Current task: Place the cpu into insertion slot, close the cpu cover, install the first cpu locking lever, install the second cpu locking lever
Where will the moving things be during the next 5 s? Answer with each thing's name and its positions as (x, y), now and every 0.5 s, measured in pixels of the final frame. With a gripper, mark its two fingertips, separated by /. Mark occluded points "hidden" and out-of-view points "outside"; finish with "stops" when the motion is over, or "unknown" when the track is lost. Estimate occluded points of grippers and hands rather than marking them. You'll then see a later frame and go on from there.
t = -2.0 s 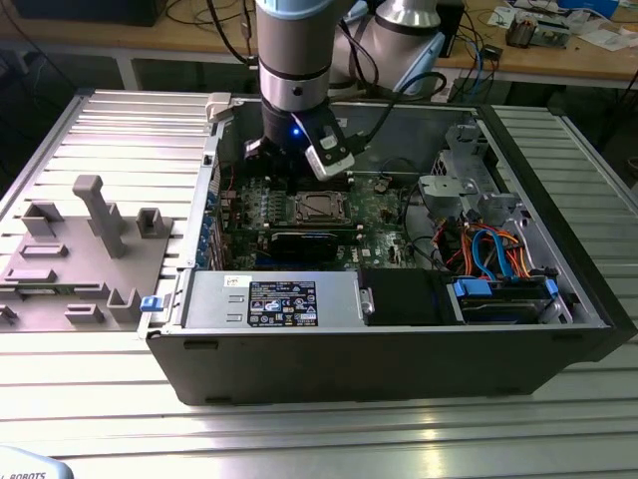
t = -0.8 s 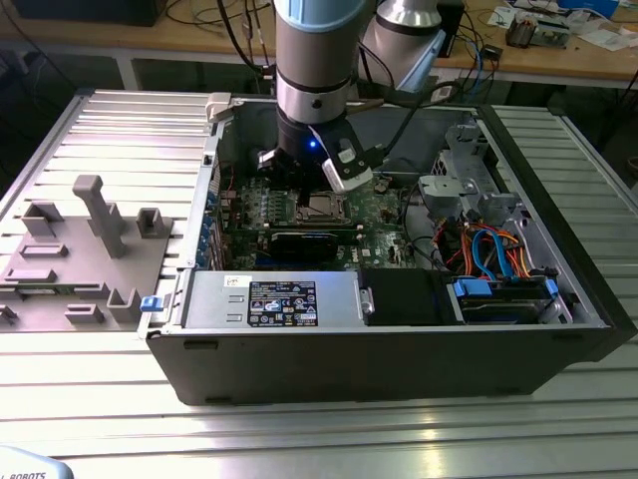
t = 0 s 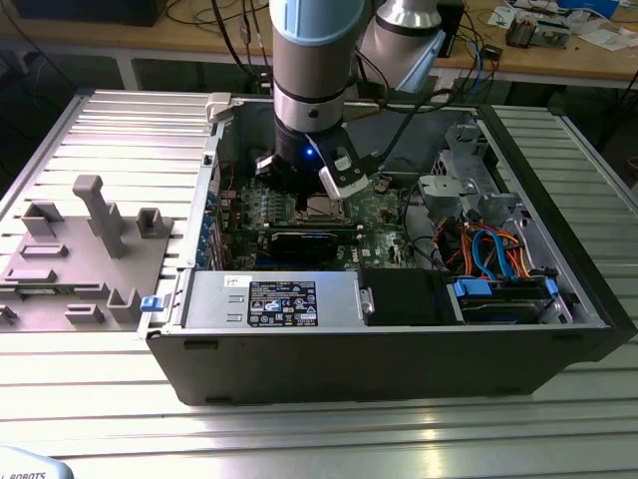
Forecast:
gripper: (304, 205)/(303, 205) (301, 207)/(300, 207) (295, 212)/(295, 212) (293, 217)/(293, 217) (291, 222)/(291, 222) stops

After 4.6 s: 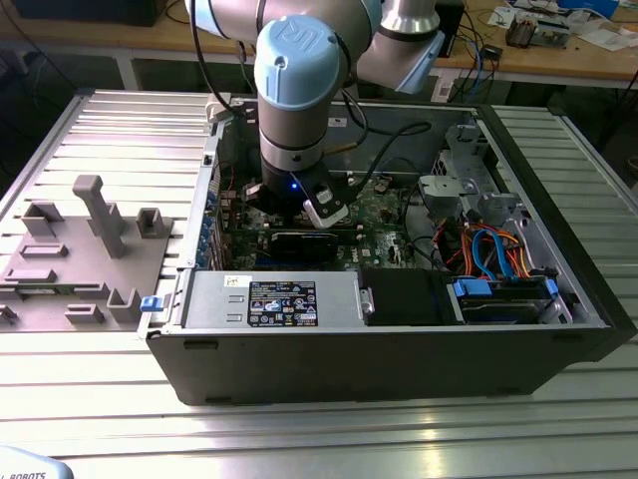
gripper: (289, 221)/(289, 221) (289, 221)/(289, 221) (290, 220)/(289, 220) (290, 219)/(289, 219) (290, 219)/(289, 219) (289, 219)/(289, 219) (289, 221)/(289, 221) (290, 220)/(290, 220) (299, 218)/(298, 218) (311, 215)/(310, 215) (313, 215)/(312, 215)

